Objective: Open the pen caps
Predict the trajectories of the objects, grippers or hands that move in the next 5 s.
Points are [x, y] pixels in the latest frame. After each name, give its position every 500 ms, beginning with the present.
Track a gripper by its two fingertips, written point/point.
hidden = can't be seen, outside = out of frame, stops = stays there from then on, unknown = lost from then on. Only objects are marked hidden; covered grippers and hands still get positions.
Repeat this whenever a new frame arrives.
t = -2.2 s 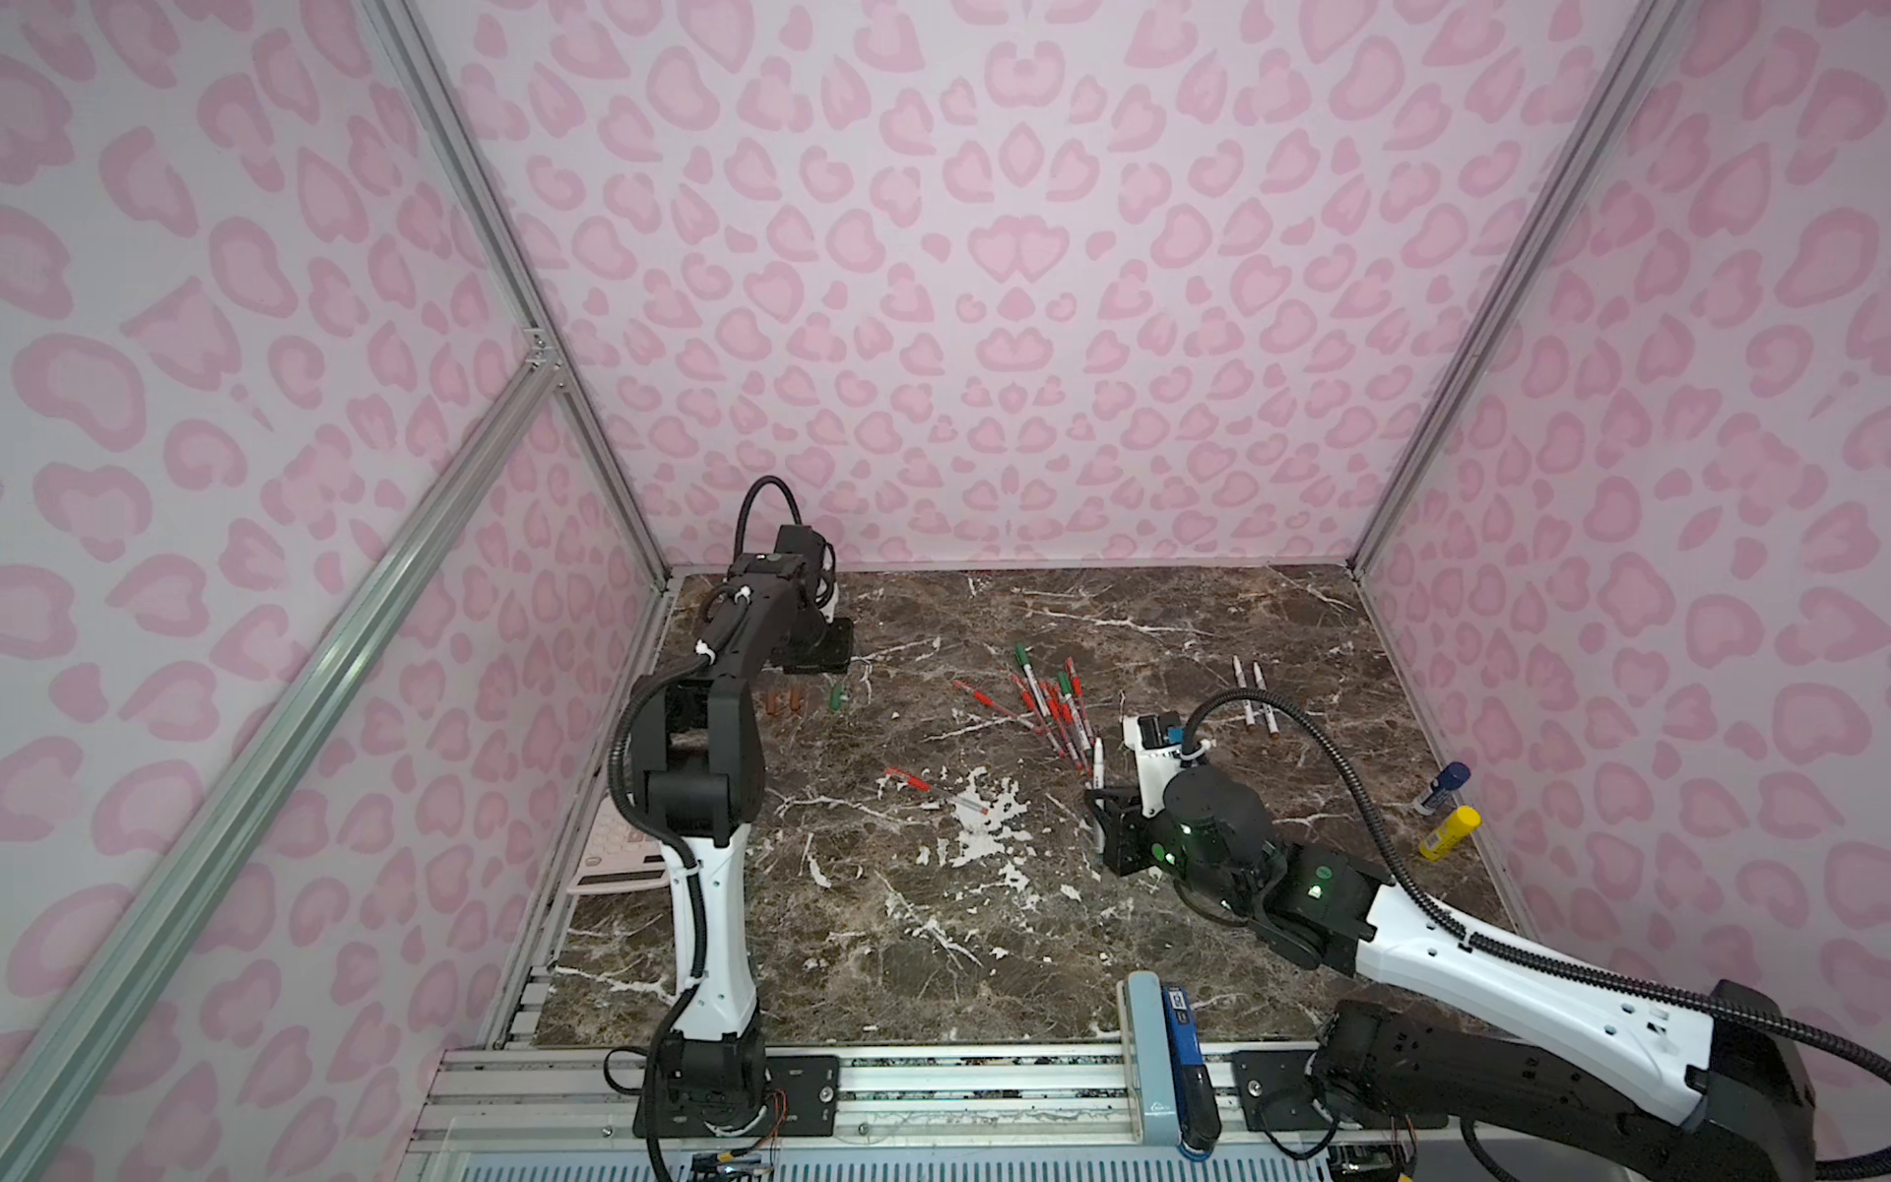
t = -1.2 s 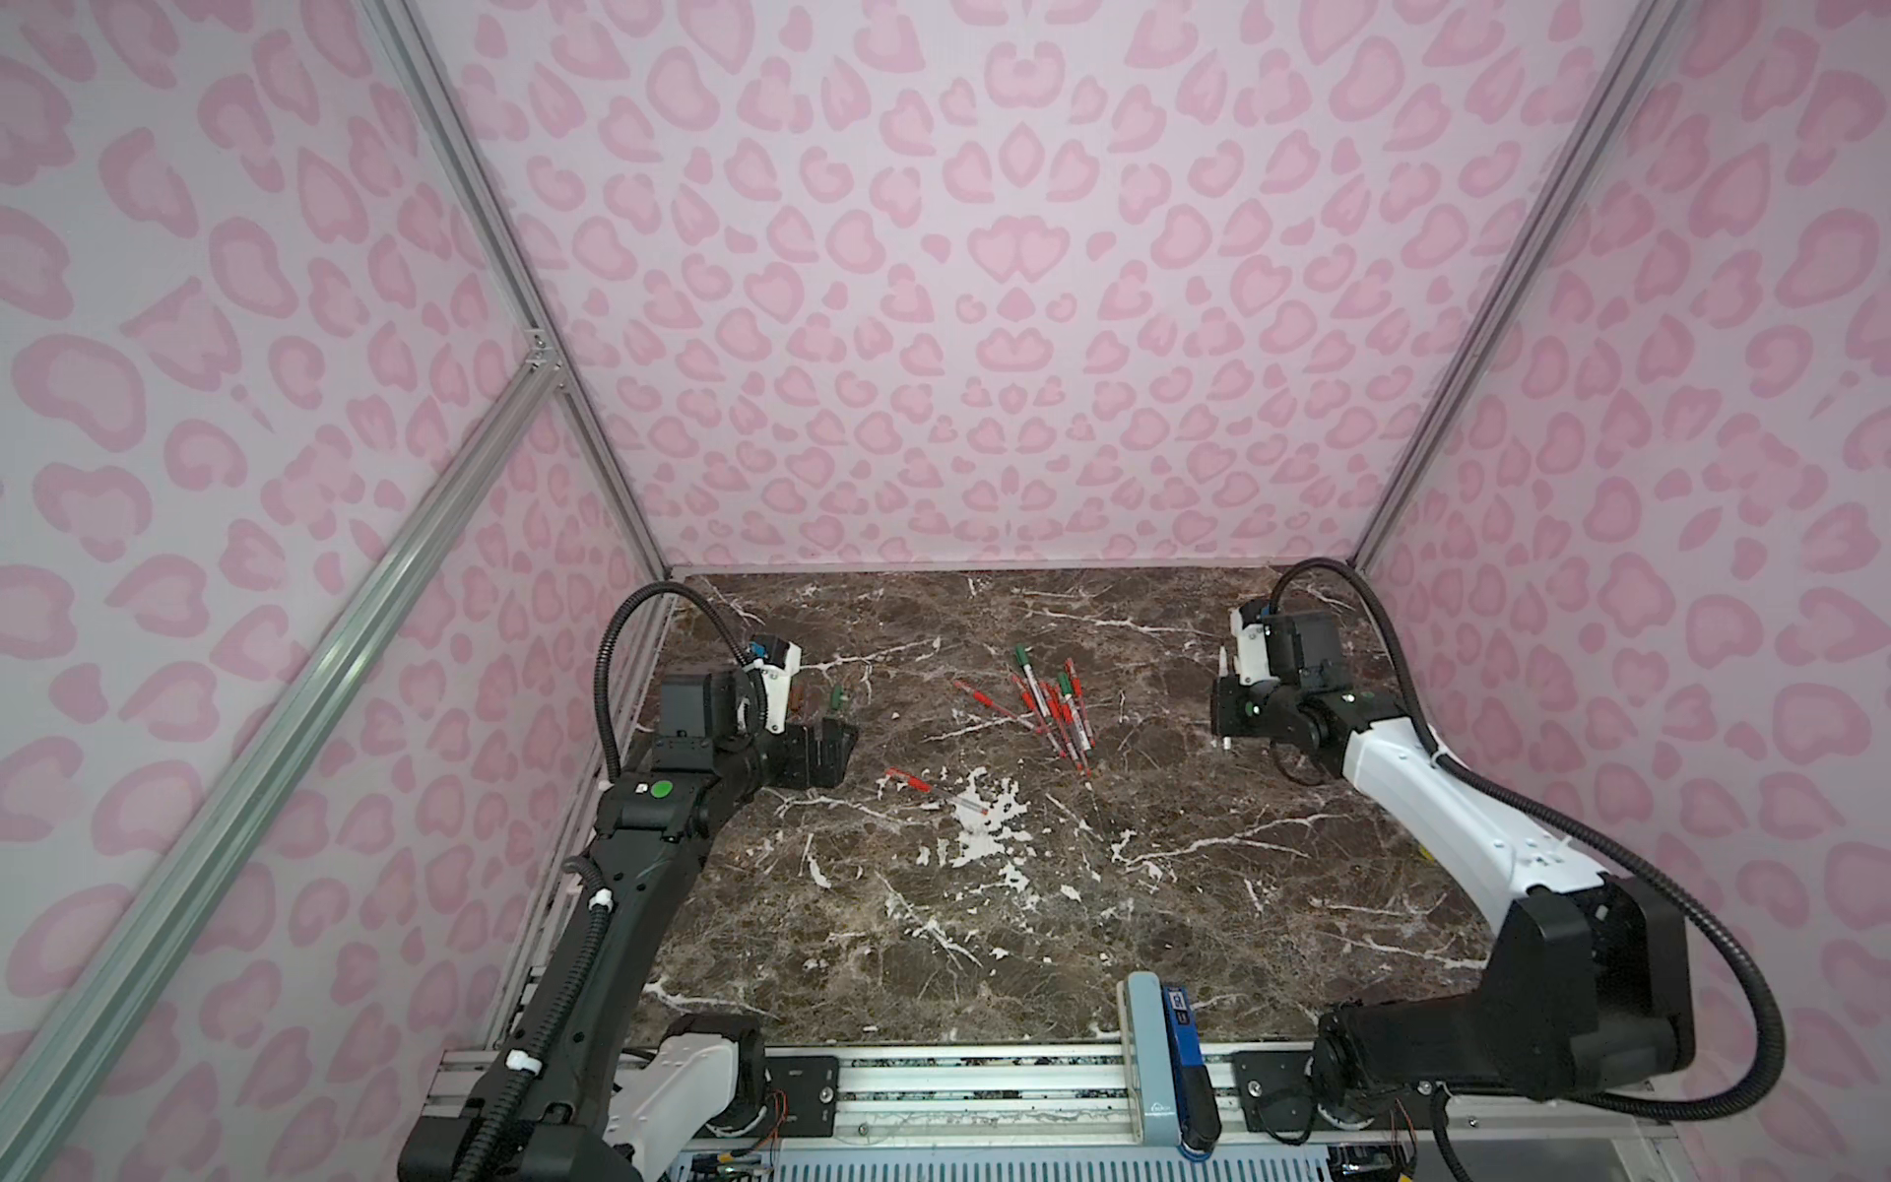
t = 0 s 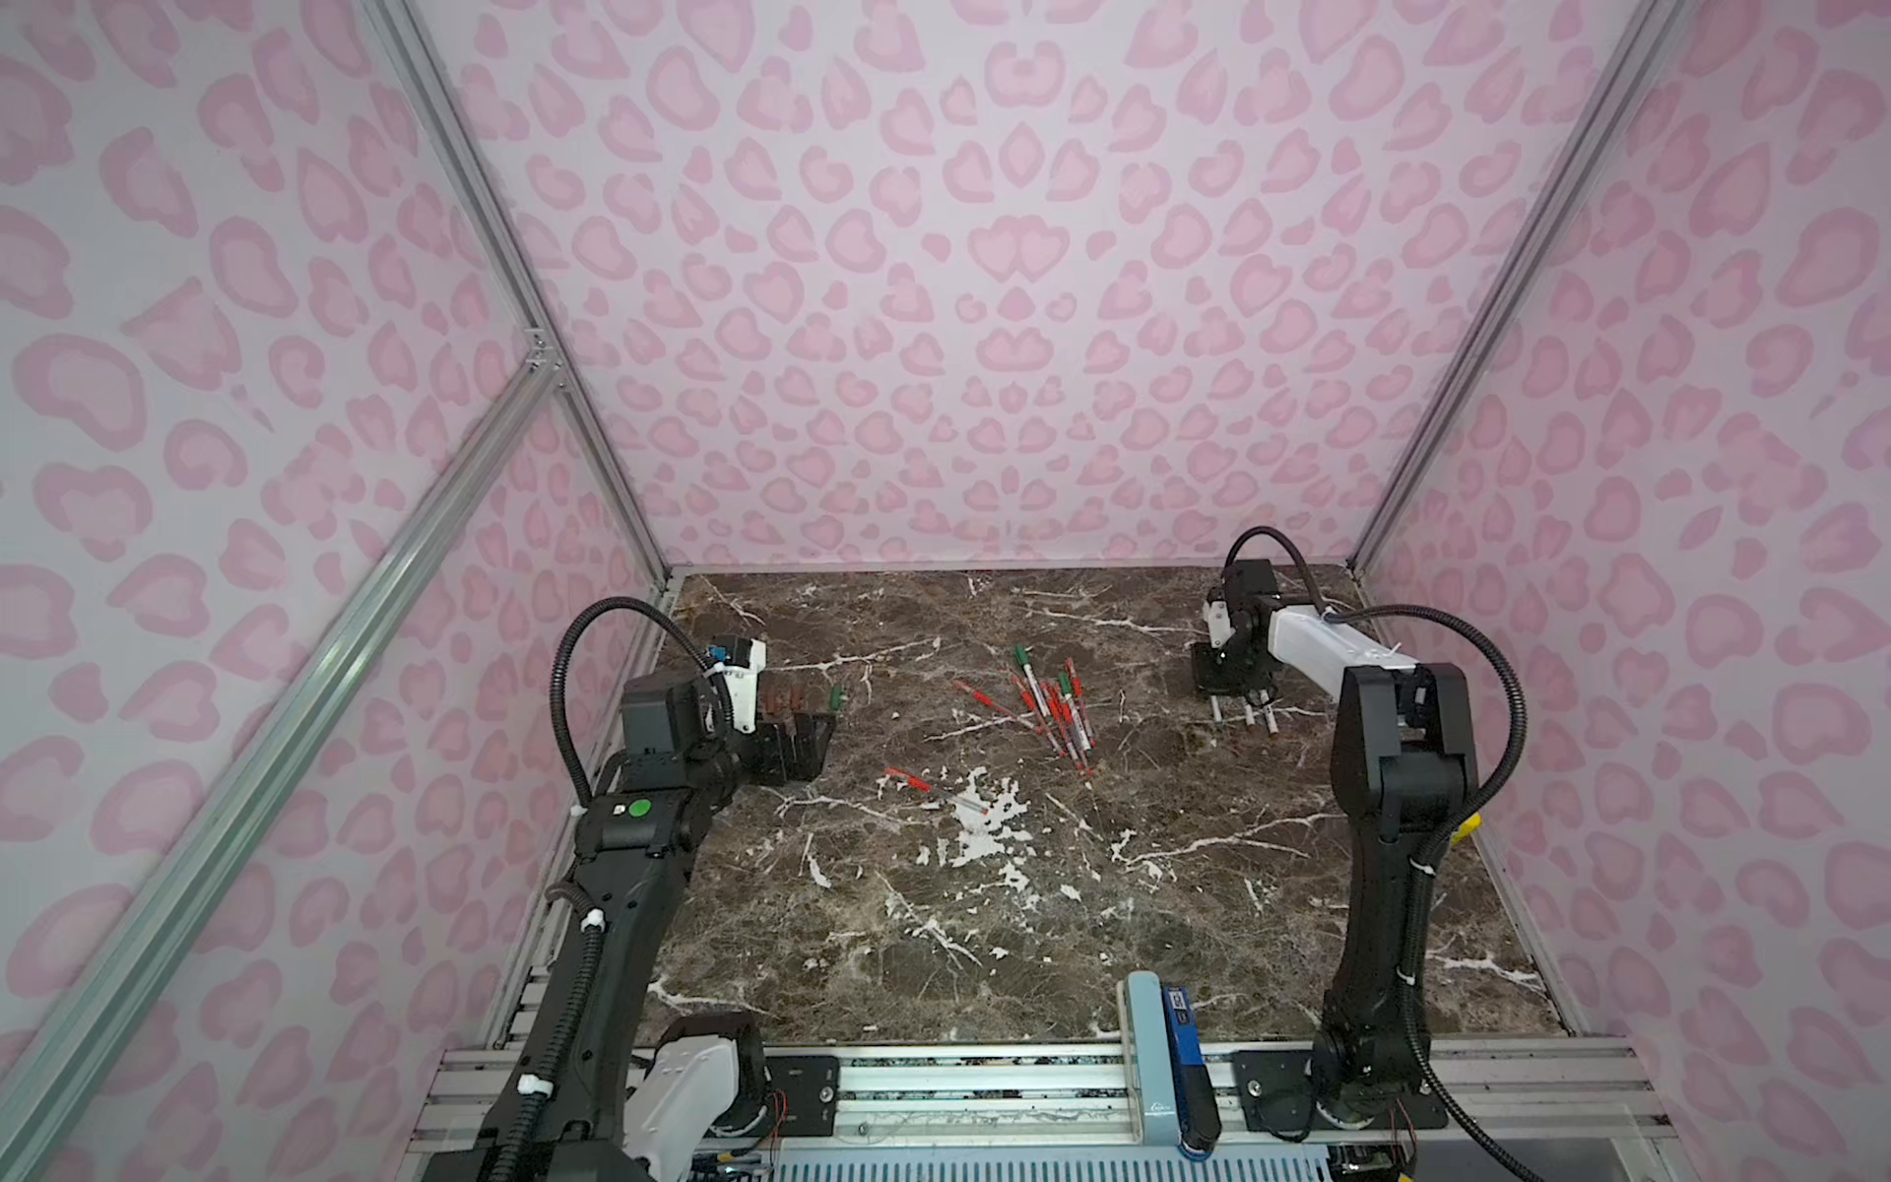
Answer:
white pen body: [1078, 709] [1078, 709] [1078, 709] [1078, 709] [1080, 711] [1085, 716] [1089, 722] [1060, 730] [960, 749] [888, 782] [868, 790]
green pen cap: [1067, 671] [1067, 671] [1067, 671] [1067, 671] [1067, 673] [1066, 677] [1066, 678] [1038, 679] [944, 693] [874, 734] [858, 740]
left gripper: [836, 718]/[821, 756] [831, 716]/[818, 755] [830, 714]/[816, 754] [831, 712]/[817, 754] [833, 712]/[818, 754] [833, 712]/[818, 754] [836, 712]/[820, 754] [849, 713]/[831, 751] [869, 715]/[851, 744] [878, 716]/[870, 730] [868, 720]/[862, 732]
right gripper: [1200, 686]/[1214, 686] [1200, 678]/[1221, 678] [1145, 687]/[1166, 686] [1079, 702]/[1101, 699] [1069, 706]/[1090, 703] [1074, 714]/[1090, 711] [1079, 720]/[1091, 717] [1049, 723]/[1060, 723] [953, 738]/[960, 745] [878, 767]/[886, 776] [864, 775]/[870, 784]

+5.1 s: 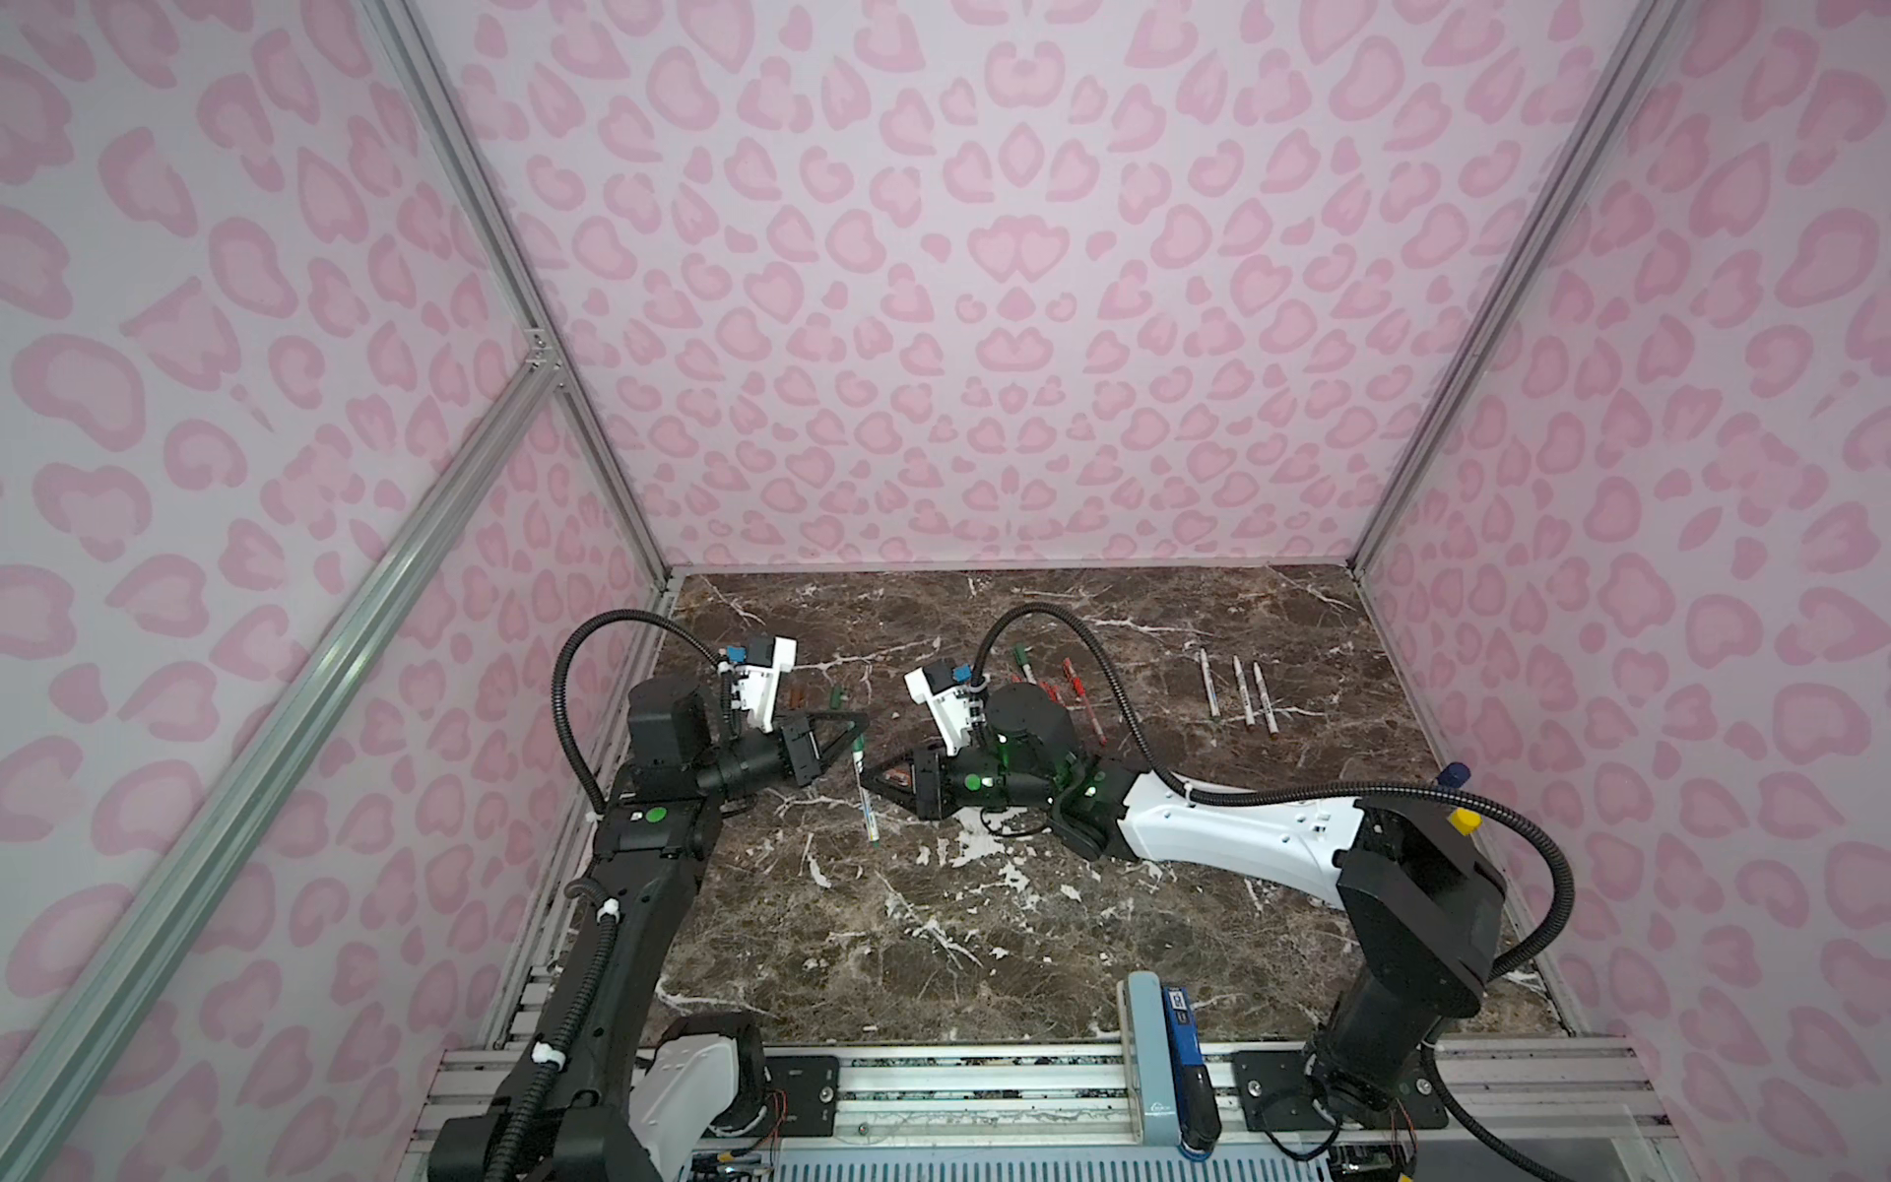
white pen body: [863, 792] [862, 791] [870, 797] [895, 814] [970, 825] [1057, 804] [1088, 803] [1097, 794] [1121, 763] [1163, 707] [1185, 673]
green pen cap: [854, 742] [854, 742] [854, 742] [846, 712] [841, 670] [857, 680] stops
left gripper: [866, 721]/[860, 733] [860, 722]/[857, 730] [862, 725]/[857, 732] [855, 697]/[849, 705] [850, 657]/[843, 664] [866, 672]/[857, 675] [869, 682]/[857, 685] [869, 669]/[853, 672] [865, 676]/[849, 686] [858, 705]/[844, 732] [845, 716]/[832, 753]
right gripper: [860, 777]/[866, 786] [852, 780]/[861, 788] [857, 789]/[868, 796] [882, 810]/[893, 816] [961, 823]/[970, 829] [1048, 804]/[1057, 810] [1079, 803]/[1088, 809] [1088, 792]/[1097, 798] [1113, 761]/[1123, 766] [1156, 706]/[1167, 710] [1177, 672]/[1189, 673]

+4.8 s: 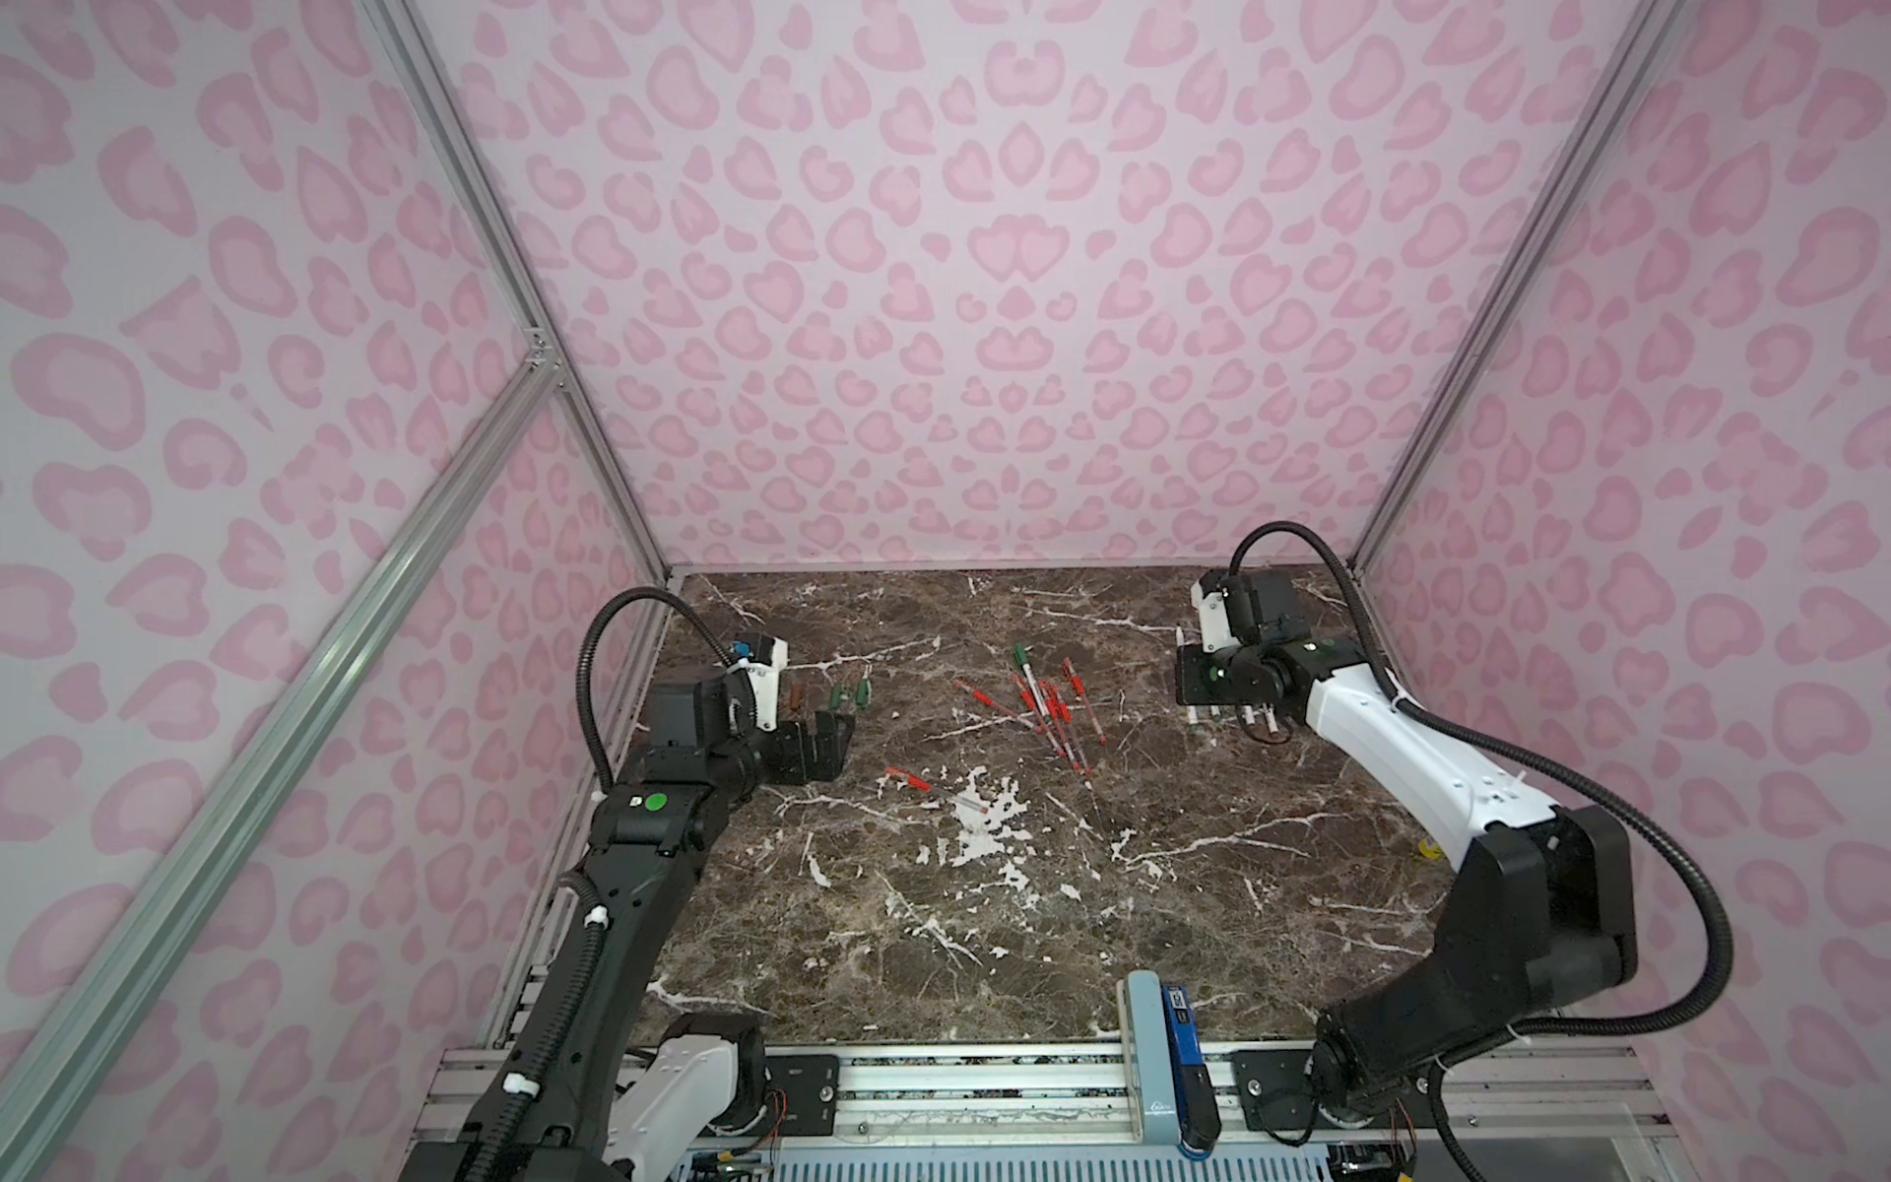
white pen body: [1037, 689] [1037, 689] [1037, 689] [1037, 689] [1037, 689] [1037, 689] [1037, 689] [1037, 689] [1028, 693] [1004, 703] [916, 754]
green pen cap: [1022, 656] [1022, 656] [1022, 656] [1022, 656] [1022, 656] [1022, 656] hidden hidden hidden [987, 662] [895, 700]
right gripper: [1179, 677]/[1191, 680] [1176, 670]/[1188, 670] [1176, 678]/[1190, 678] [1170, 677]/[1194, 677] [1135, 656]/[1158, 656] [1037, 674]/[1061, 671] [1025, 684]/[1048, 681] [1026, 689]/[1042, 686] [1020, 694]/[1032, 692] [999, 706]/[1011, 709] [910, 756]/[919, 762]

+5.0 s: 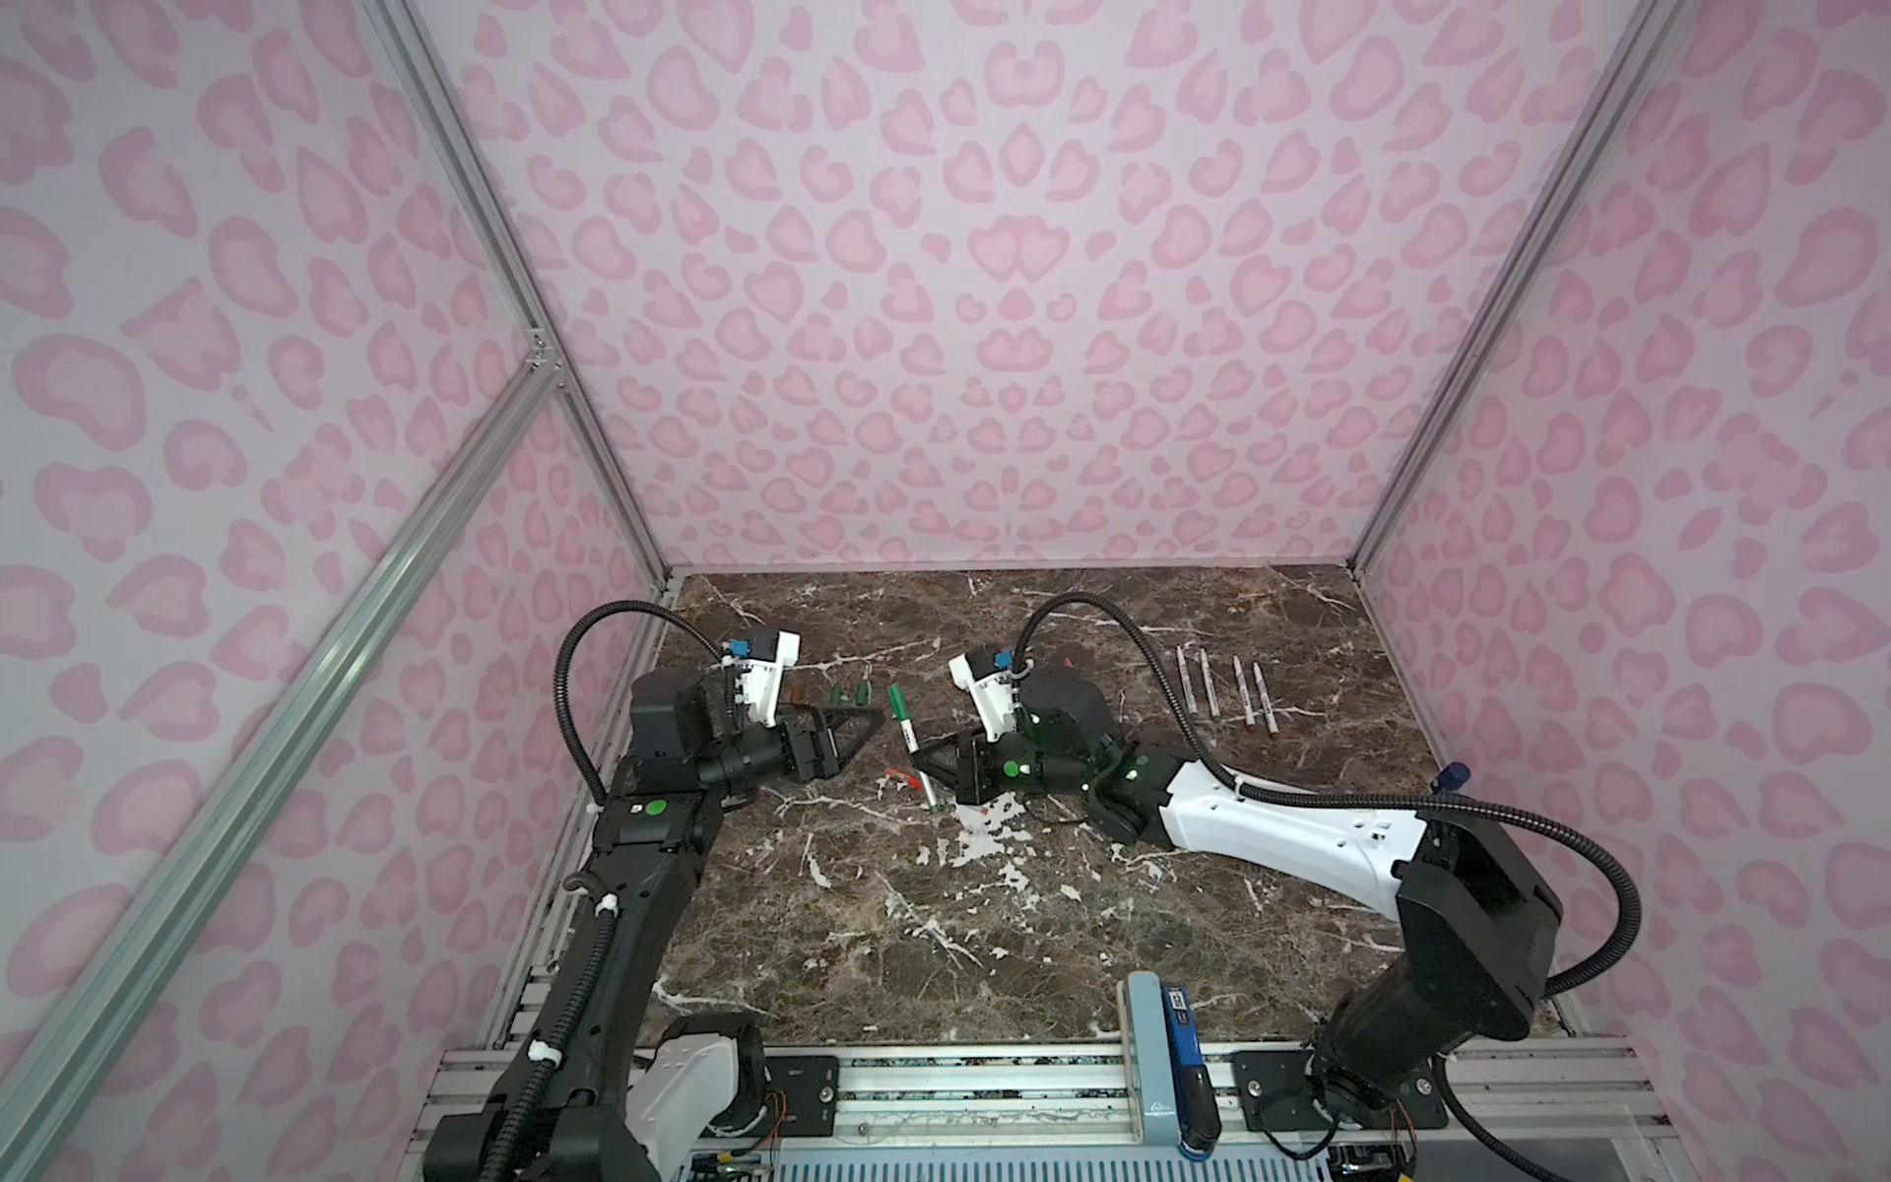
white pen body: [916, 754] [875, 777] [875, 780] [885, 799] [904, 827] [997, 814] [1089, 801] [1123, 800] [1130, 788] [1150, 739] [1167, 682]
green pen cap: [895, 700] [860, 727] [866, 727] [859, 710] [854, 686] [867, 676] [881, 667] [877, 686] stops
left gripper: [883, 712]/[860, 739] [878, 712]/[863, 730] [875, 712]/[869, 721] [866, 696]/[860, 704] [857, 671]/[851, 680] [873, 665]/[864, 672] [889, 660]/[878, 664] [890, 676]/[874, 678] [896, 666]/[876, 670] [904, 659]/[889, 672] [875, 721]/[860, 752]
right gripper: [910, 756]/[919, 762] [869, 777]/[878, 783] [869, 780]/[878, 786] [875, 797]/[885, 803] [892, 827]/[904, 833] [986, 814]/[997, 820] [1080, 801]/[1089, 806] [1114, 800]/[1123, 806] [1119, 786]/[1130, 792] [1141, 739]/[1153, 744] [1158, 682]/[1170, 683]

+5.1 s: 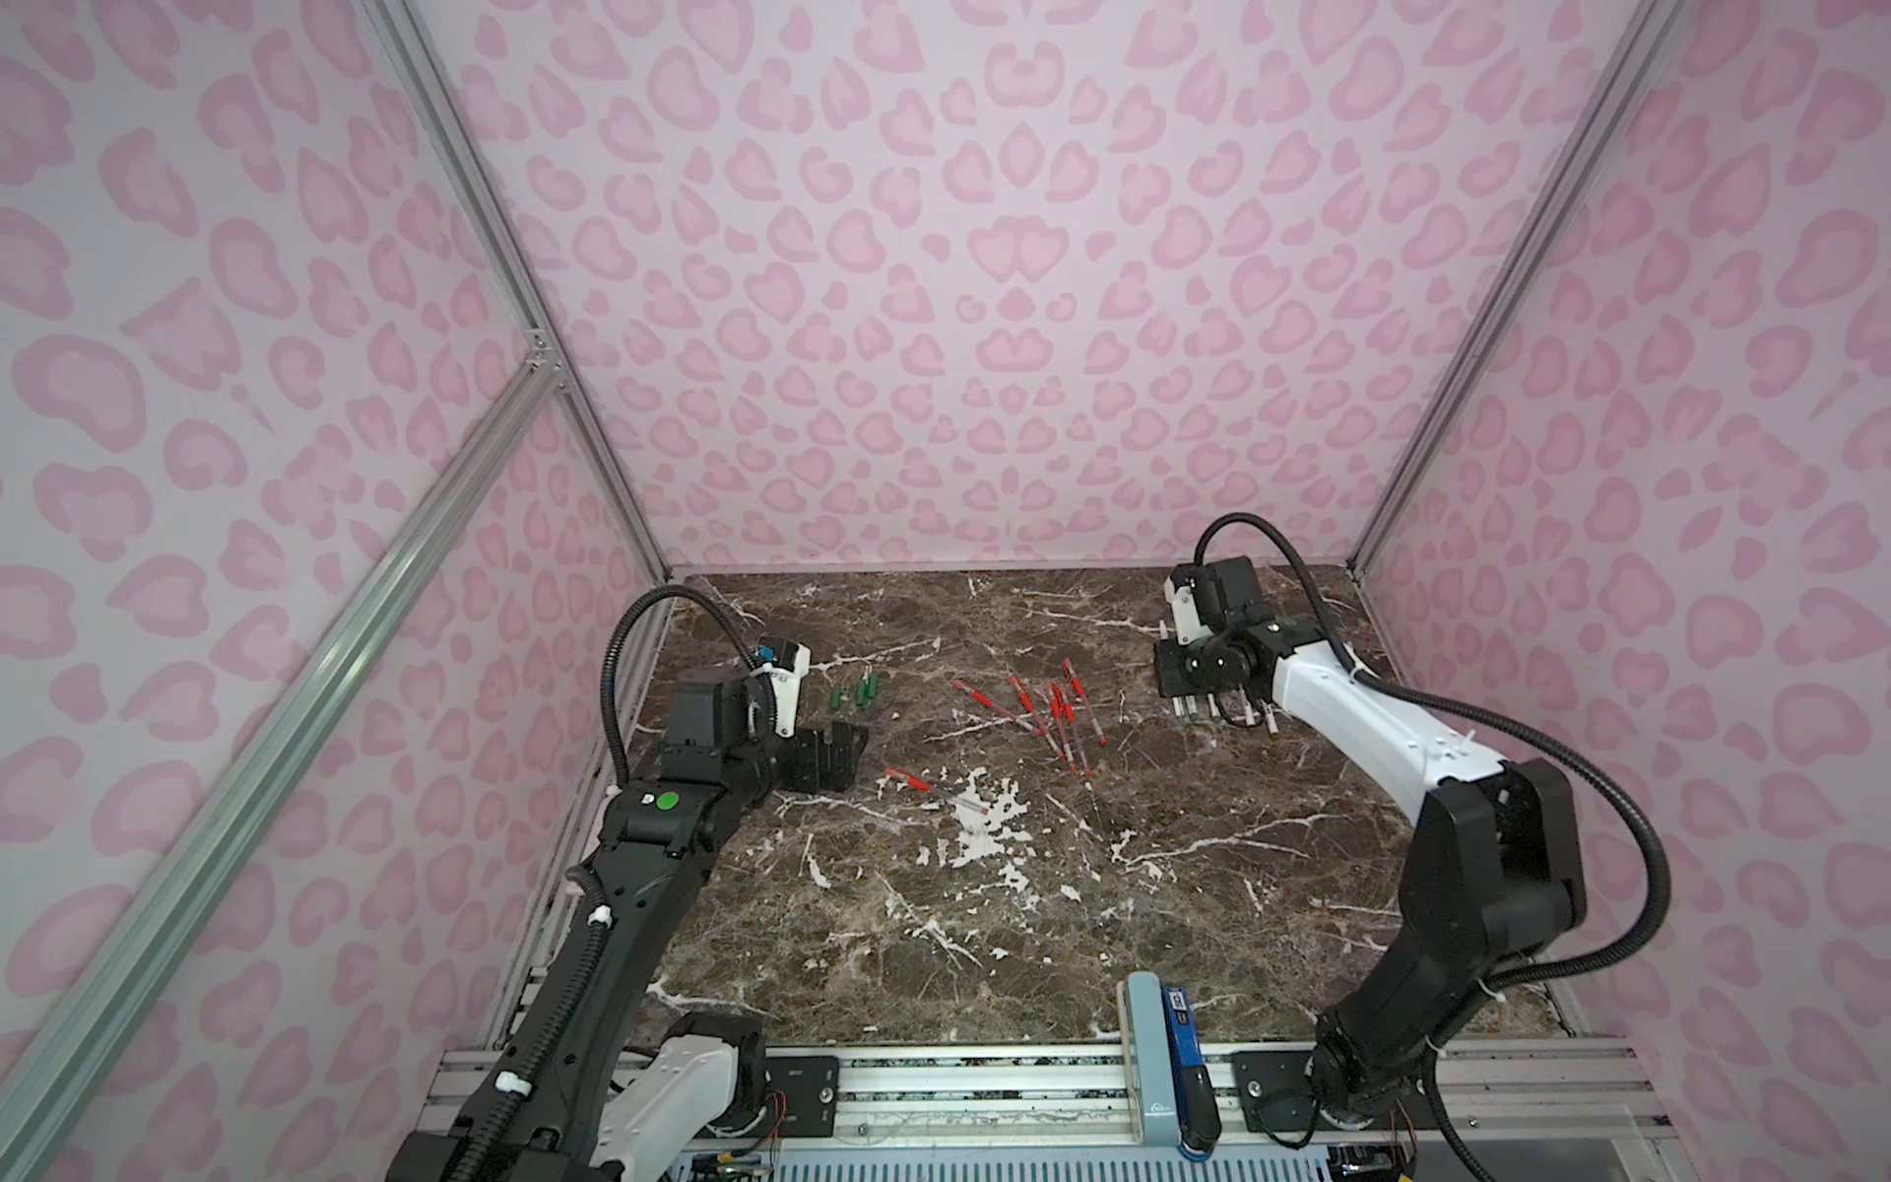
red gel pen: [925, 786] [925, 786] [925, 786] [925, 786] [925, 786] [925, 786] [925, 786] [927, 777] [934, 767] [916, 759] [888, 756]
clear pen cap with red tip: [895, 774] [895, 774] [895, 774] [895, 774] [895, 774] [895, 774] [895, 774] [899, 758] [911, 737] [900, 721] [876, 714]
left gripper: [869, 733]/[854, 768] [845, 718]/[830, 759] [843, 716]/[828, 759] [842, 715]/[827, 759] [839, 715]/[827, 759] [839, 712]/[824, 754] [836, 709]/[821, 751] [836, 709]/[821, 751] [846, 709]/[831, 747] [868, 708]/[853, 740] [875, 703]/[863, 727]
right gripper: [1161, 671]/[1173, 671] [1146, 657]/[1158, 657] [1146, 673]/[1161, 671] [1151, 660]/[1170, 659] [1120, 700]/[1138, 697] [990, 748]/[1008, 745] [928, 789]/[942, 777] [930, 787]/[940, 780] [939, 780]/[947, 776] [920, 776]/[929, 774] [891, 773]/[900, 773]

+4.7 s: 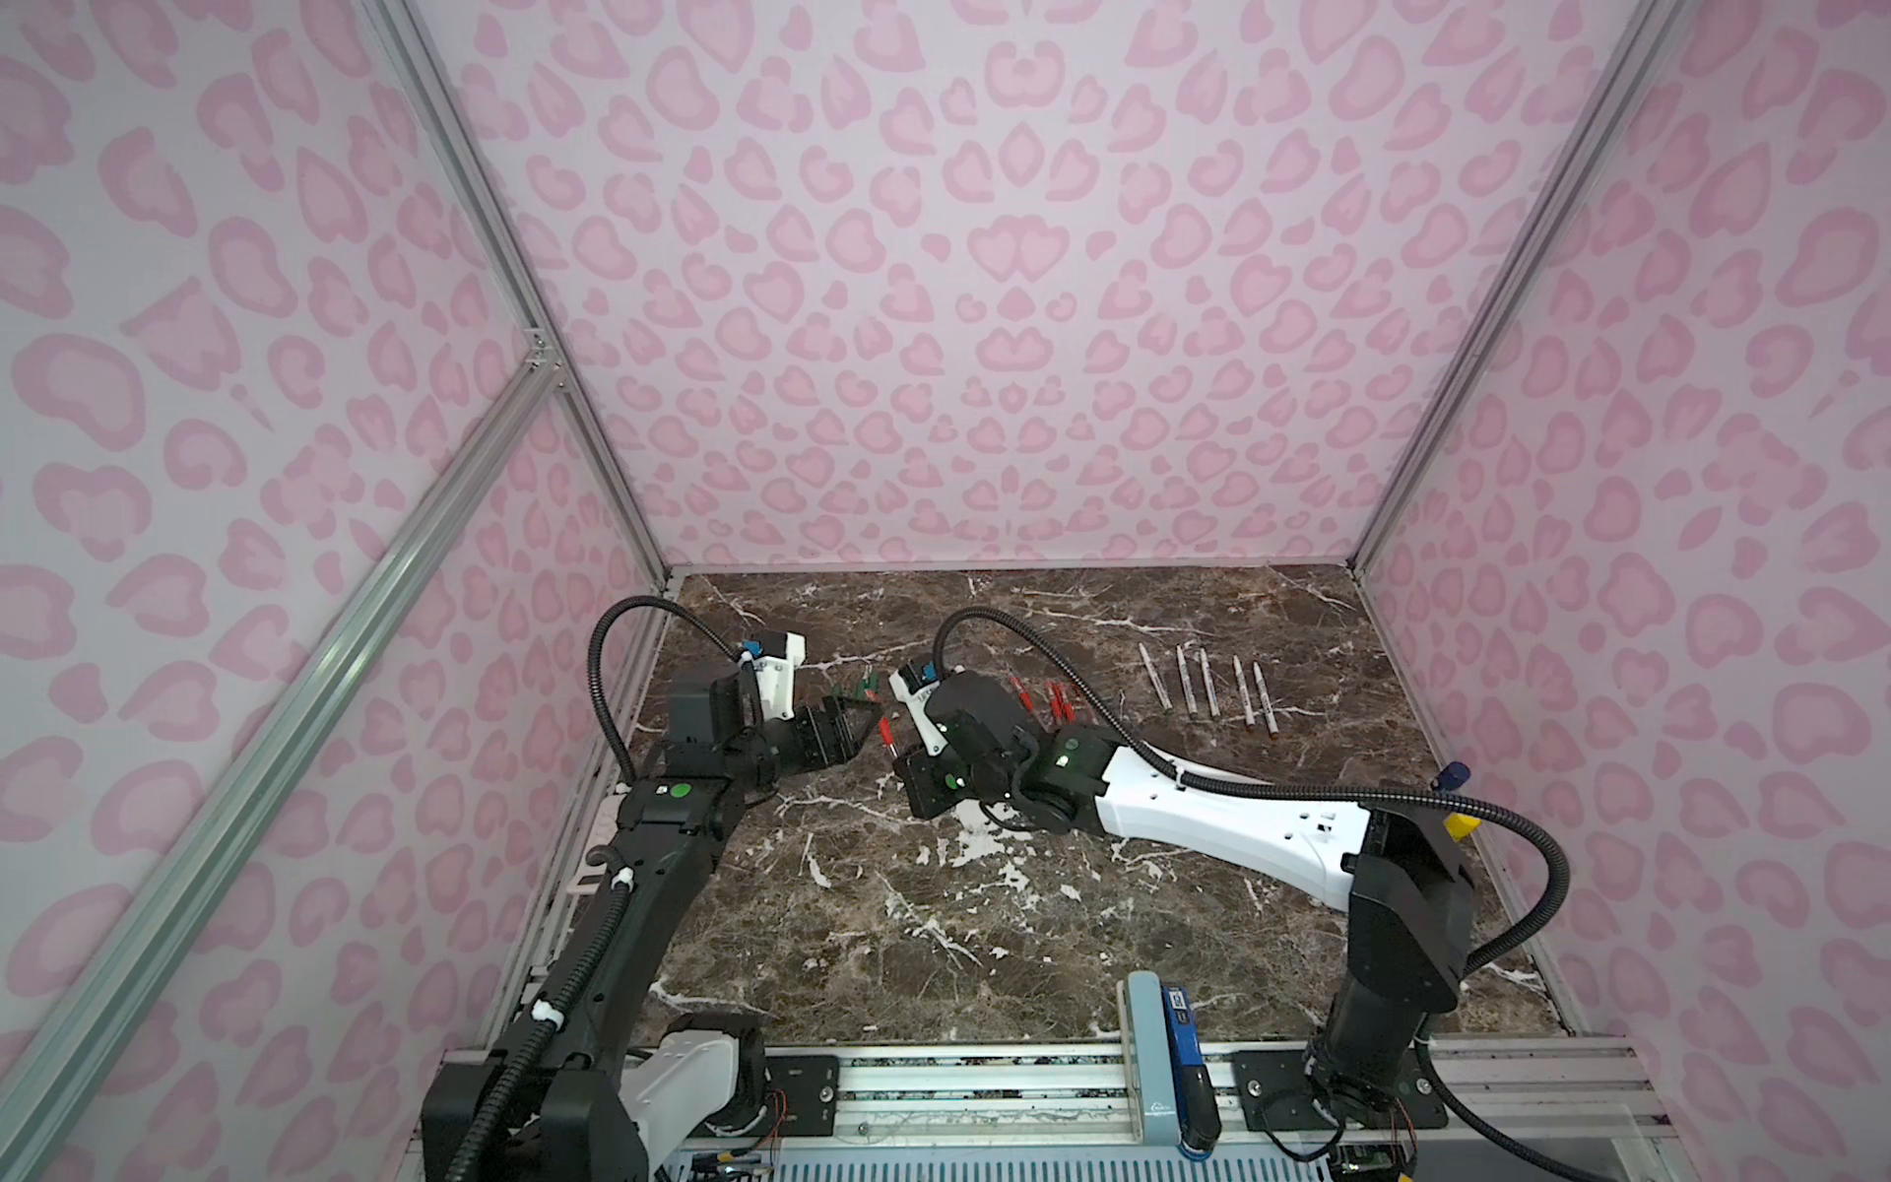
red gel pen: [895, 756] [883, 756] [874, 759] [869, 759] [876, 795] [952, 788] [1038, 774] [1141, 767] [1230, 761] [1260, 762] [1273, 765]
clear pen cap with red tip: [883, 715] [871, 713] [860, 717] [852, 718] [846, 731] [824, 743] [800, 754] [793, 764] [792, 771] hidden hidden
left gripper: [880, 706]/[866, 736] [871, 701]/[861, 721] [862, 705]/[855, 716] [855, 706]/[849, 715] [849, 721]/[843, 730] [828, 738]/[822, 746] [805, 753]/[799, 762] [799, 764]/[792, 772] [797, 770]/[787, 779] [802, 768]/[791, 785] [819, 767]/[809, 793]
right gripper: [898, 774]/[907, 774] [886, 772]/[895, 772] [875, 771]/[883, 771] [867, 774]/[876, 774] [873, 812]/[885, 812] [948, 804]/[960, 805] [1032, 787]/[1044, 789] [1134, 780]/[1145, 783] [1221, 777]/[1233, 780] [1250, 777]/[1262, 780] [1259, 781]/[1271, 784]

